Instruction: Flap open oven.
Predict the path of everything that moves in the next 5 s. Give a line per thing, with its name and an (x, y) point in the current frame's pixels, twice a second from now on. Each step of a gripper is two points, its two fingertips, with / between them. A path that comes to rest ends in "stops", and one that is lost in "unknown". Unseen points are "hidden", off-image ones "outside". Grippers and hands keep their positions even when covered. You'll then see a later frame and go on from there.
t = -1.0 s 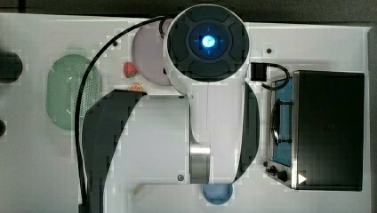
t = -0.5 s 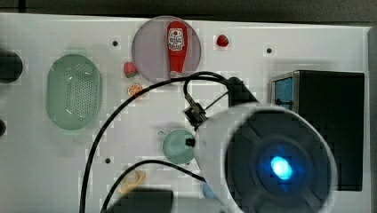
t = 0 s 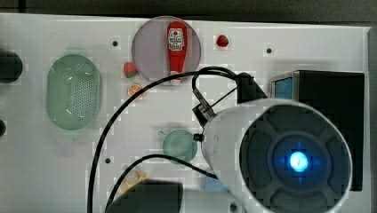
blue oven door with black handle: (282, 122) (282, 122) (282, 122) (282, 122) (282, 122) (282, 122) (282, 122) (268, 121) (252, 120) stops
gripper: (223, 145)/(210, 127) (235, 154)/(228, 143) (268, 147)/(259, 139) (287, 139)/(277, 135) (300, 129)/(289, 127) (291, 128)/(281, 127) (286, 126)/(276, 125) (265, 120)/(256, 120) (235, 121)/(227, 122) (227, 120)/(221, 121) (216, 111)/(208, 109)

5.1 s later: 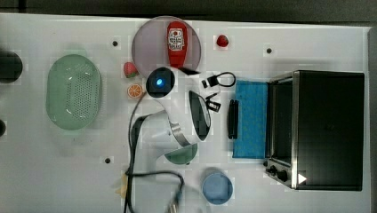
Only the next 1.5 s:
gripper: (212, 106)/(204, 103) (214, 91)/(205, 84) (222, 129)/(213, 121) (228, 130)/(219, 119)

